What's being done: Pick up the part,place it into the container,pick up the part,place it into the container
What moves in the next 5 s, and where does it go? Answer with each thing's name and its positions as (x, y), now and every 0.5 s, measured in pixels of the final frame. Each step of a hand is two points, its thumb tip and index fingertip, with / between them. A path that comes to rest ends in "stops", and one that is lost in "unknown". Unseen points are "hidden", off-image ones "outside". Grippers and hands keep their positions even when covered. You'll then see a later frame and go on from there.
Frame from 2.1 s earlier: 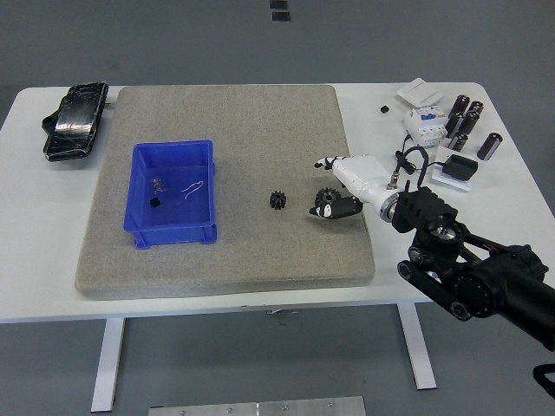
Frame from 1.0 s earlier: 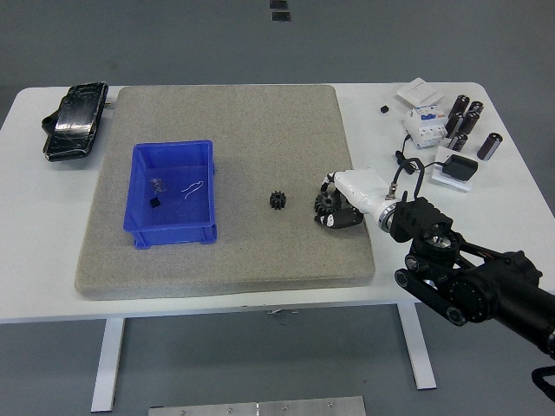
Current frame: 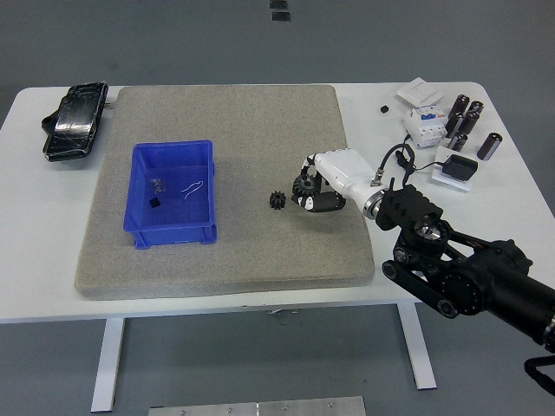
large black gear: (305, 186) (201, 172) (196, 189) (200, 198) (195, 206) (190, 211) stops
white and black robot hand: (293, 198)/(303, 174) (190, 189)/(194, 155) (185, 207)/(187, 173) (192, 213)/(190, 177) (193, 205)/(189, 171) (211, 194)/(208, 165) (249, 197)/(250, 172) (271, 211)/(272, 185) (263, 212)/(265, 186) (263, 215)/(264, 191) (266, 219)/(268, 199)

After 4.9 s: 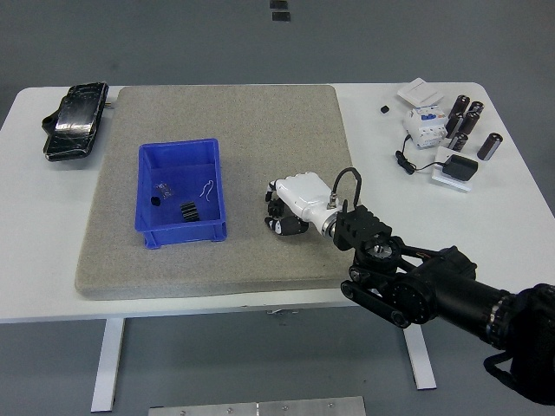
small black gear: (276, 207) (276, 209) (263, 201) (228, 180) (211, 192) (204, 199) (204, 224) stops
white and black robot hand: (265, 219)/(268, 198) (267, 220)/(268, 200) (255, 211)/(256, 192) (221, 192)/(219, 169) (206, 205)/(201, 182) (199, 212)/(194, 189) (197, 204)/(186, 162) (225, 168)/(229, 133) (270, 160)/(274, 139) (323, 145)/(312, 114) (362, 169)/(339, 133)

